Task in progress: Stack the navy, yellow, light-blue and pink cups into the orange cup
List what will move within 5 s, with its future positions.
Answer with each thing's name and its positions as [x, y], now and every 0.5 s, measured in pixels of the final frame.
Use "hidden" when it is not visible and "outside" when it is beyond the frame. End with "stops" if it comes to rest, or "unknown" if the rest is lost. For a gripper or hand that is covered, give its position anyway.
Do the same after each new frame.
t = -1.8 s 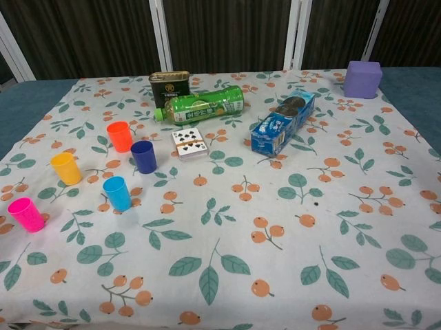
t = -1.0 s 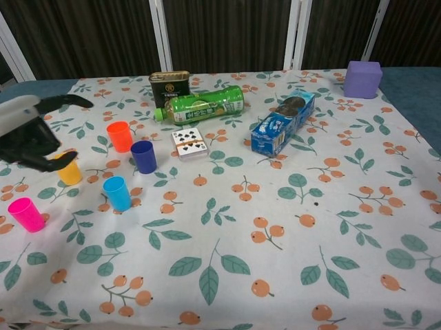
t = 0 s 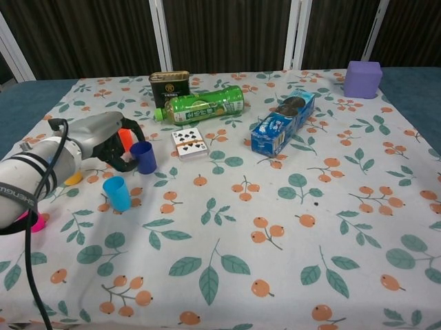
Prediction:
navy cup: [143, 157] [122, 123] [112, 113] [117, 133] [120, 135] stops
yellow cup: [66, 168] [66, 168] [66, 168] [66, 168] [66, 168] [65, 168] [62, 164] [101, 111] [114, 111] [116, 125] [119, 133]
robot's left hand: [126, 166] [115, 129] [92, 126] [103, 138] [63, 165] [52, 175] [48, 174] [86, 114] [103, 119] [103, 129] [115, 149]

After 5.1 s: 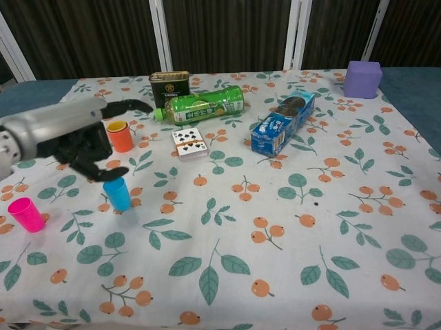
light-blue cup: [117, 193] [117, 193] [117, 193] [115, 191] [114, 103] [114, 110] [115, 119] [119, 134] stops
robot's left hand: [106, 170] [91, 210] [96, 205] [95, 203] [96, 117] [102, 116] [100, 131] [103, 138] [1, 217] [5, 236] outside

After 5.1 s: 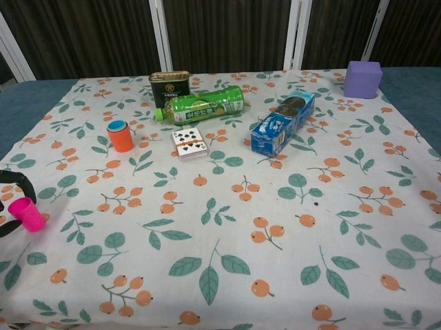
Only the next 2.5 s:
pink cup: [27, 214] [39, 158] [78, 116] [104, 109] [110, 119] [119, 133]
robot's left hand: [0, 230] [12, 177] [68, 102] [90, 118] [95, 129] [102, 133]

